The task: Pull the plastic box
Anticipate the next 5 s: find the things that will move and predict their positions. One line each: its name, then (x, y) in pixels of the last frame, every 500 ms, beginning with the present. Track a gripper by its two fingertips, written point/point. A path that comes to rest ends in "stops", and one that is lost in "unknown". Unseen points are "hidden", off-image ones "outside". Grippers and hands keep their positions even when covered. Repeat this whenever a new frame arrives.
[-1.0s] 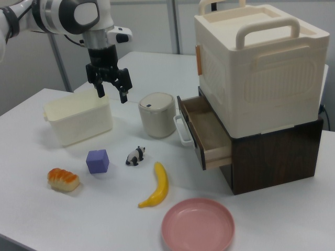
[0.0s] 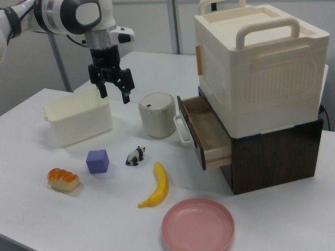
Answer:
gripper: (126, 103)/(106, 98) (127, 103)/(106, 98) (127, 102)/(106, 97) (127, 102)/(106, 97) (127, 102)/(106, 97) (123, 106)/(103, 102) (106, 115)/(85, 112) (95, 104)/(72, 104) (93, 100)/(70, 105) (92, 103)/(70, 109) (88, 116)/(66, 122)

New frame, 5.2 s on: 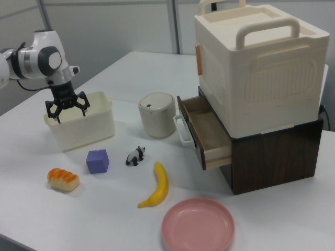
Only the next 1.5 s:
gripper: (84, 119)/(62, 126) (82, 118)/(59, 125) (83, 100)/(60, 105) (96, 91)/(75, 89)

